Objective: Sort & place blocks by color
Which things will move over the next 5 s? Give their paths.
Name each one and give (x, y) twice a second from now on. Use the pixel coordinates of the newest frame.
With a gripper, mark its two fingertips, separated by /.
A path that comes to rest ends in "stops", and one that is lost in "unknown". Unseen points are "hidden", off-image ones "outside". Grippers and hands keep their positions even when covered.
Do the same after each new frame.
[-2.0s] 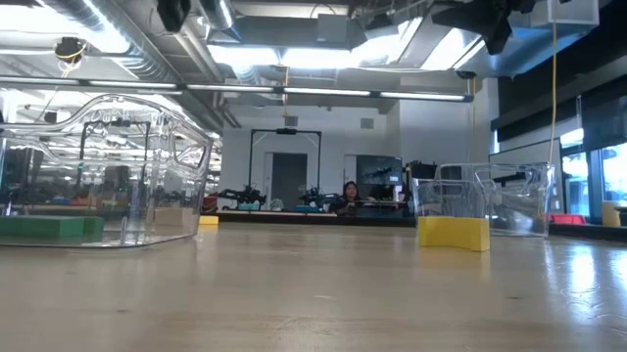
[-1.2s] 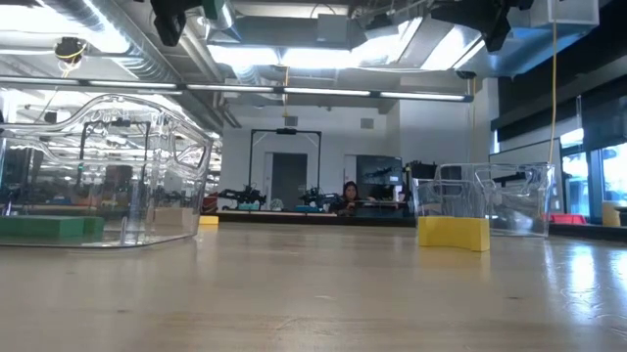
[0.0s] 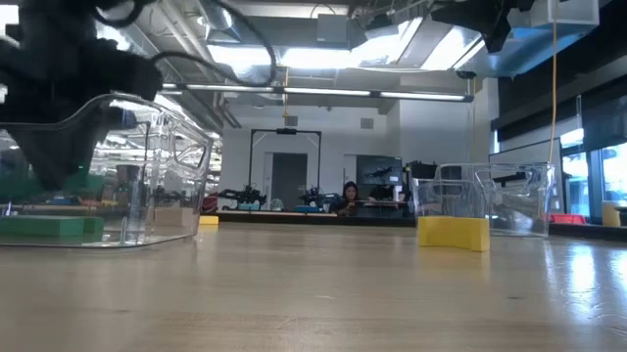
green rectangular block: (51, 186) (47, 195) (43, 204) (40, 209) stops
robot's left gripper: (72, 190)/(58, 190) (57, 206)/(40, 209) (64, 205)/(36, 208) (116, 114)/(99, 100) outside (217, 5)/outside stops
robot's right gripper: outside/(431, 19) outside/(431, 19) outside/(431, 19) outside/(431, 19) outside/(431, 18) outside/(431, 18) outside/(431, 18) (439, 24)/(441, 58) (447, 153)/(458, 165) (448, 212)/(462, 214) (455, 240)/(470, 238)

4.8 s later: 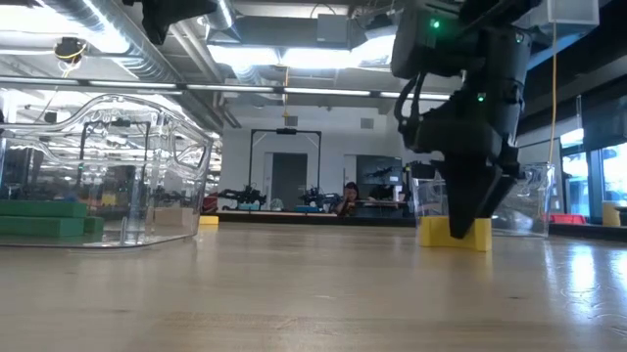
yellow arch block: (456, 234) (461, 234) (497, 212) (450, 117) (403, 21) (394, 2) (395, 1) (395, 42) (467, 160) (467, 192) (467, 212)
robot's right gripper: (453, 233)/(467, 232) (457, 242)/(470, 239) (488, 222)/(489, 222) (416, 101)/(417, 106) outside outside outside (392, 56)/(394, 58) (467, 170)/(470, 170) (471, 200)/(475, 201) (467, 220)/(470, 221)

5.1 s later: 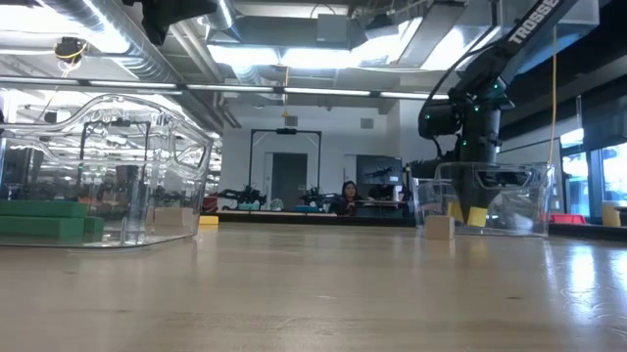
robot's right gripper: (468, 222)/(472, 222) (469, 222)/(474, 223) (469, 223)/(475, 223) (468, 223)/(474, 223) (464, 222)/(480, 224) (451, 196)/(474, 199) (429, 63)/(441, 87) outside outside outside outside

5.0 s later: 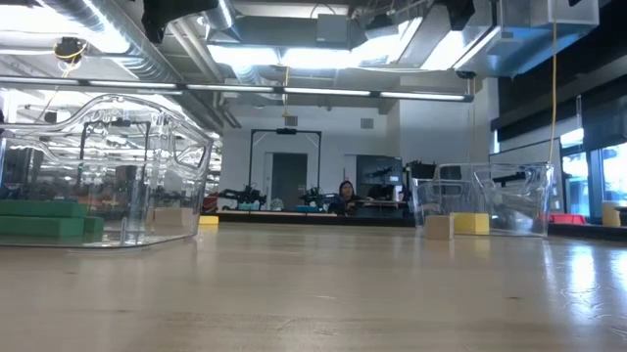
flat yellow block: (201, 221) (201, 221) (201, 221) (201, 221) (203, 214) (206, 202) (274, 91) (312, 10) hidden (312, 2) (312, 3)
robot's left gripper: (219, 2)/outside (212, 93)/(224, 84) (192, 182)/(203, 183) (192, 206)/(202, 208) (187, 219)/(195, 221) (198, 200)/(203, 201) (274, 95)/(279, 88) outside outside outside outside
robot's right gripper: outside outside outside outside/(404, 0) outside outside outside outside outside outside outside

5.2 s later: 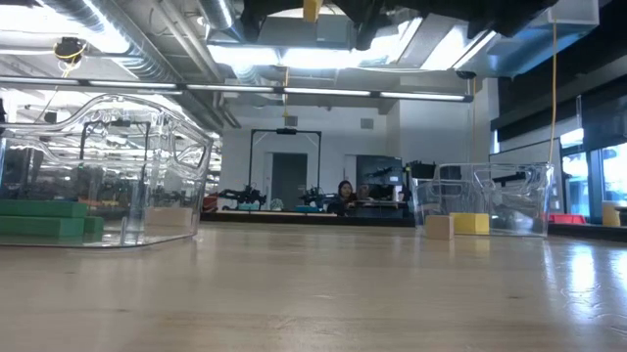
flat yellow block: (312, 4) (341, 7) (393, 10) (399, 11) (424, 70) (463, 147) (477, 181) (483, 201) (487, 213) (490, 223) (491, 228)
robot's left gripper: outside (319, 4)/outside outside outside outside outside (248, 0)/outside outside (247, 1)/outside (247, 2)/outside outside
robot's right gripper: outside outside outside outside (406, 59)/(414, 68) (448, 151)/(458, 153) (458, 177)/(469, 178) (461, 197)/(472, 197) (465, 210)/(476, 209) (458, 215)/(481, 214) (439, 147)/(458, 154)

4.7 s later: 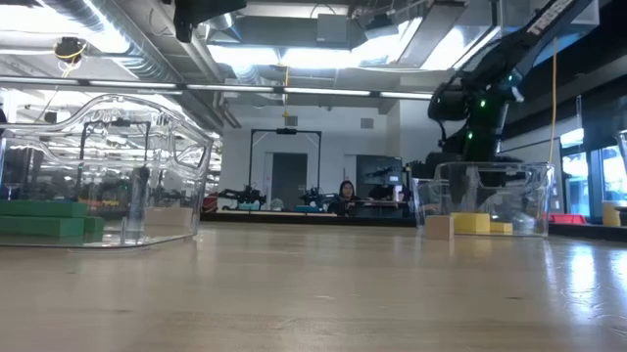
robot's left gripper: (247, 2)/outside outside outside outside outside outside outside outside outside outside outside
robot's right gripper: (456, 204)/(479, 203) (410, 55)/(415, 82) outside outside outside outside outside outside stops

